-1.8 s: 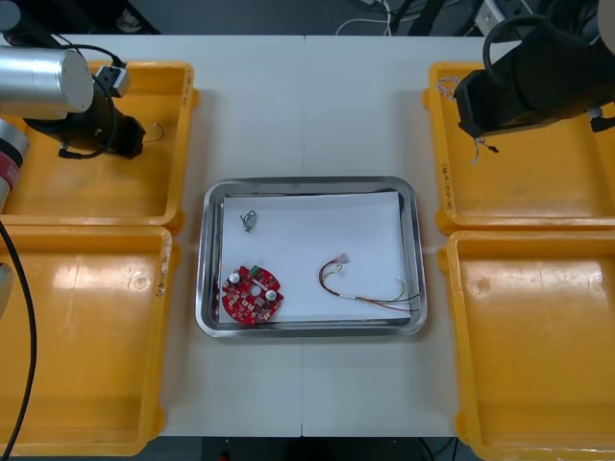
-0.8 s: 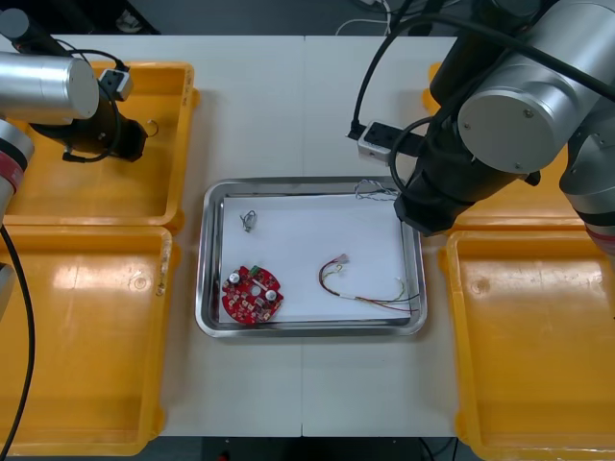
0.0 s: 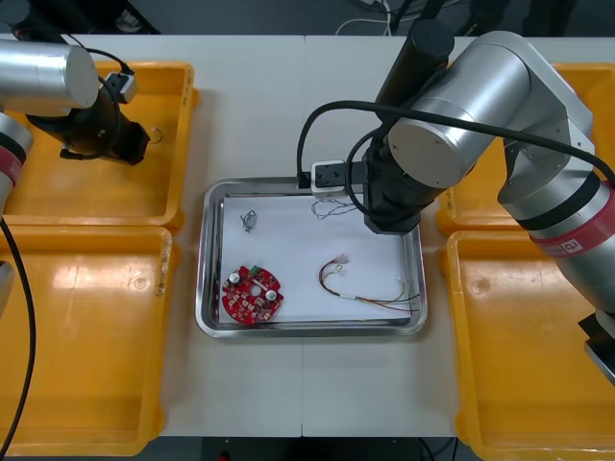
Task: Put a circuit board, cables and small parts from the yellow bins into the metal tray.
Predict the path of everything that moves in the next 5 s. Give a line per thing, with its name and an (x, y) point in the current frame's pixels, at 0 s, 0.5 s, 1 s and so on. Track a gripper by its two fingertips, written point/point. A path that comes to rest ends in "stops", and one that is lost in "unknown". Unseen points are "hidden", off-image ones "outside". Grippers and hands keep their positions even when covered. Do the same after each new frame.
twisted black and white cable: (360, 209) (355, 209) (349, 214) hidden hidden (347, 222) stops
short hooked wire with white connector: (138, 142) (134, 133) (127, 127) (123, 131) (134, 132) (158, 135) (170, 139) (177, 144) (192, 151) hidden hidden
robot's left gripper: (134, 156)/(124, 154) (127, 149)/(117, 147) (116, 137)/(105, 134) (109, 149)/(97, 145) (115, 141)/(103, 136) (148, 152)/(136, 149) (162, 160)/(149, 158) (166, 162)/(153, 159) (190, 172)/(178, 169) (234, 201)/(221, 199) (265, 212)/(254, 209)
robot's right gripper: (371, 206)/(371, 206) (368, 203)/(368, 202) (358, 206)/(358, 205) (359, 222)/(359, 221) (363, 240)/(361, 211) (372, 244)/(371, 215) (392, 240)/(393, 210) (395, 198)/(406, 169) (450, 175)/(474, 154) (502, 174)/(535, 166) (559, 189)/(595, 187)

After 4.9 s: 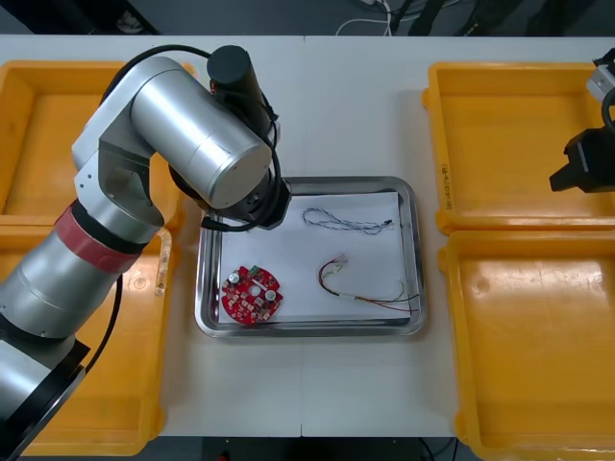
robot's left gripper: (261, 211)/(250, 207) (270, 225)/(259, 221) (269, 227)/(258, 223) (277, 230)/(249, 220) (277, 228)/(248, 218) (263, 211)/(231, 203) (219, 184)/(185, 181) (152, 201)/(119, 197) (108, 224)/(74, 220) (79, 253)/(44, 248) (54, 267)/(19, 261)
robot's right gripper: (553, 186)/(588, 184) (568, 211)/(605, 215) (594, 231)/outside (599, 250)/outside (600, 253)/outside (597, 246)/outside (590, 247)/outside stops

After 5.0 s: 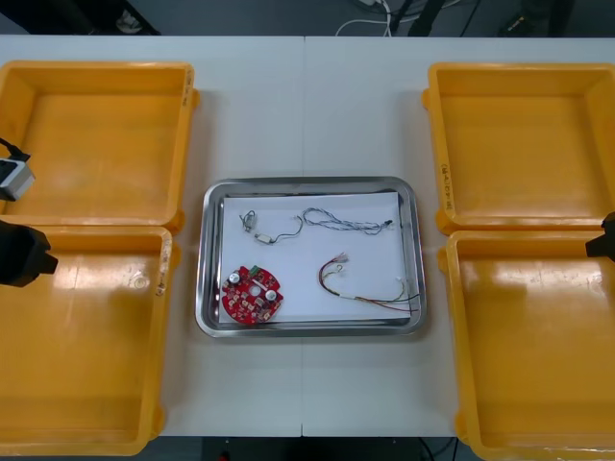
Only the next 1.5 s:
robot's left gripper: (54, 267)/(19, 261) (30, 260)/outside (23, 266)/outside (26, 267)/outside

